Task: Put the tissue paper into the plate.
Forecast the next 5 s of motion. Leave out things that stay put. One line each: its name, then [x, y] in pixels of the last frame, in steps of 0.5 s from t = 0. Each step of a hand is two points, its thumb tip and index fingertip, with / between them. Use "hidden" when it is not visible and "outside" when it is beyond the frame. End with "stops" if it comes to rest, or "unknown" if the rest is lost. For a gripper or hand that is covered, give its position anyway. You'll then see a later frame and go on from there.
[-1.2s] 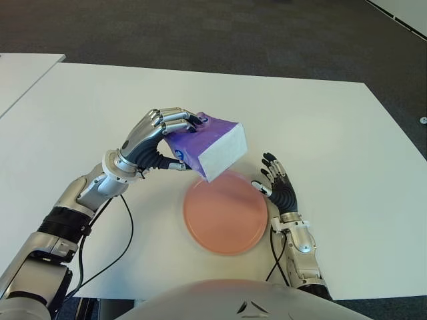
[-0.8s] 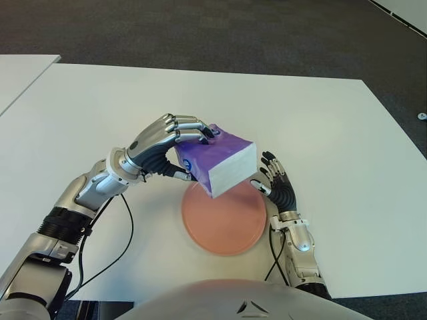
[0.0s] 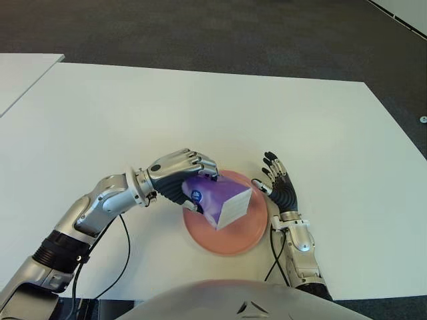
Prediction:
left robot hand: [202, 211]/[216, 179] [208, 214]/[221, 182] [209, 216]/[222, 186] [211, 215]/[223, 185] [208, 219]/[228, 183] [205, 223]/[233, 181] [205, 221]/[231, 177] [192, 188]/[214, 135] [162, 118]/[160, 74] [152, 115]/[136, 81] [162, 131]/[144, 104]
right robot hand: [253, 181]/[268, 153] [252, 179]/[267, 152] [252, 179]/[267, 152] [251, 179]/[267, 152] [251, 179]/[267, 152] [251, 179]/[267, 152] [251, 179]/[266, 151] [250, 177]/[266, 149] [248, 175]/[264, 148] [247, 172]/[263, 146] [247, 171]/[262, 145]

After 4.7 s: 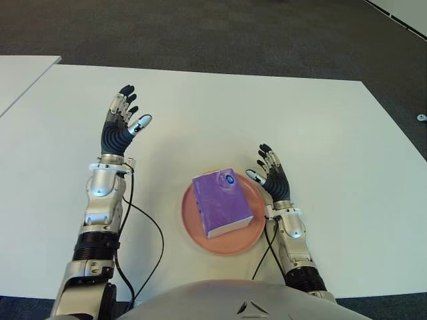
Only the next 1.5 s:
left robot hand: [151, 117]/[133, 88] [171, 142]/[153, 118] [175, 150]/[159, 128] [179, 157]/[164, 137]

